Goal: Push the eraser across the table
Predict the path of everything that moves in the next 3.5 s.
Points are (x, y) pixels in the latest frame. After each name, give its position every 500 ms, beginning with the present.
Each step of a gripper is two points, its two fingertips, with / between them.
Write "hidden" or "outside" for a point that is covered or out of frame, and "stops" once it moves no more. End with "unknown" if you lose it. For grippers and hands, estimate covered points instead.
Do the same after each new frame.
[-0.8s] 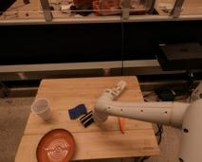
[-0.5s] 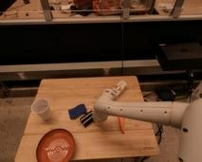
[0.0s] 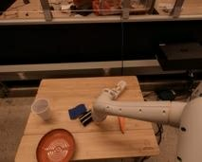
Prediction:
blue eraser: (78, 112) (78, 112) (77, 111) (77, 111) (76, 111) (75, 110) stops
robot's right gripper: (94, 120)/(93, 119) (94, 119)/(93, 118) (93, 118)/(92, 117) (93, 118)/(92, 117) (92, 117)/(91, 116) (92, 116)/(91, 115) (91, 115)/(90, 114) (90, 114)/(90, 113)

